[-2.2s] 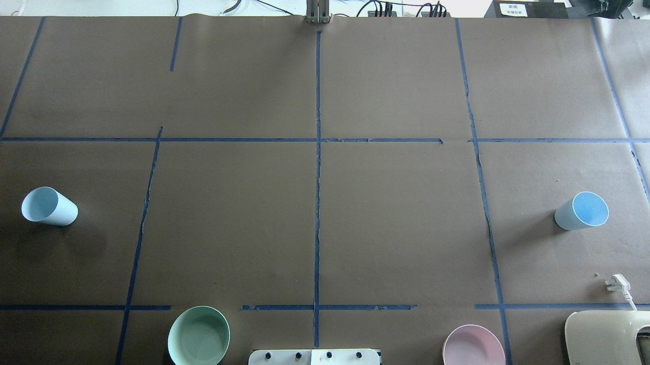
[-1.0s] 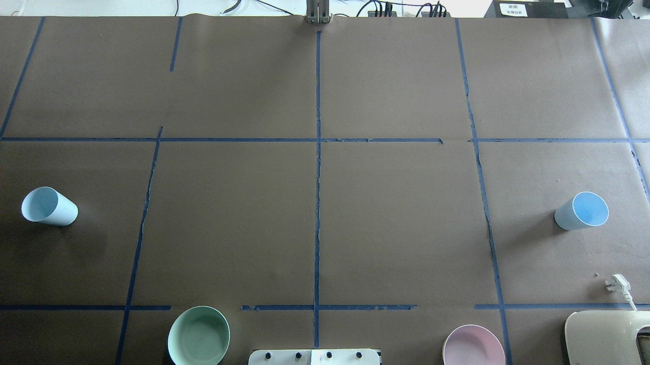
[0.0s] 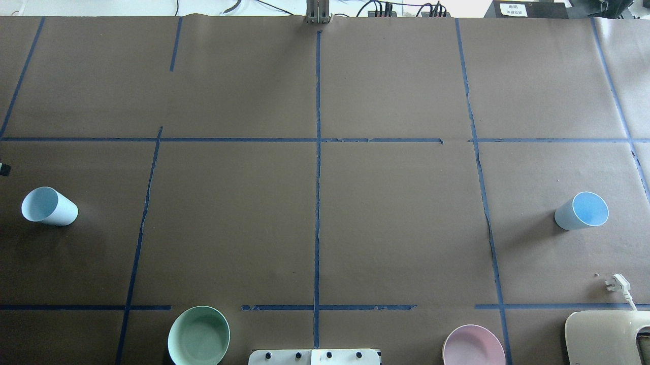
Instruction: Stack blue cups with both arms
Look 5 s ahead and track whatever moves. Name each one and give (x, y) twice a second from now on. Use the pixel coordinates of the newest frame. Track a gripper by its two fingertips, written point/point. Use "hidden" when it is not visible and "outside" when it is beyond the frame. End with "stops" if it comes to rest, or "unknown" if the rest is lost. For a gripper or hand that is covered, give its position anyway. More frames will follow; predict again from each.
pale blue cup: (50, 207) (50, 207) (50, 207) (48, 209) (69, 196) (116, 169) (250, 174) (317, 177) stops
left gripper: (10, 170)/(0, 173) (28, 187)/(2, 189) (44, 205)/(12, 206) (38, 210)/(30, 210) (59, 197)/(53, 196) (106, 170)/(100, 169) (241, 179)/(231, 179) (313, 183)/(297, 185) (321, 176)/(278, 183) (177, 168)/(140, 168) (66, 162)/(36, 156)

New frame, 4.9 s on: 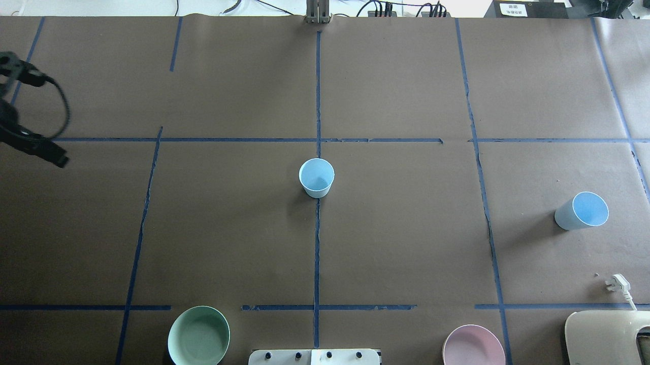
blue cup: (582, 211) (582, 211) (582, 211) (582, 211) (582, 211) (582, 211) (573, 205) (548, 189) (474, 168) (340, 157) (312, 162)
right gripper: outside outside outside outside outside (583, 212)/(607, 212) (578, 205)/(586, 206) (556, 190)/(562, 190) (483, 170)/(489, 171) (353, 162)/(359, 165) (326, 167)/(332, 169)

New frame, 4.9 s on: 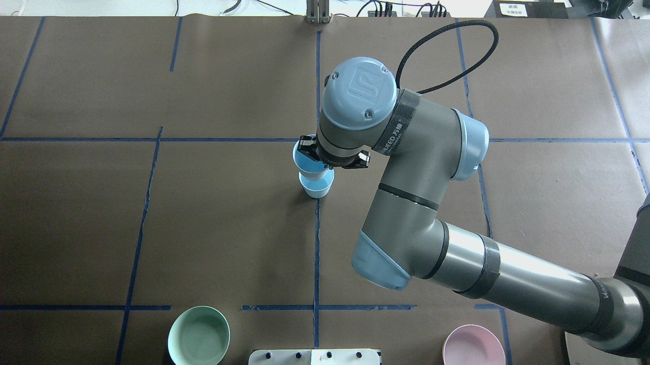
blue cup: (311, 160) (314, 168) (315, 173) stops
right gripper: (325, 165)/(331, 167) (327, 172)/(333, 174) (329, 176)/(335, 178) (329, 178)/(335, 180) (318, 176)/(355, 182) (316, 175)/(359, 182) (351, 157)/(396, 161) (469, 125)/(511, 121) outside outside outside

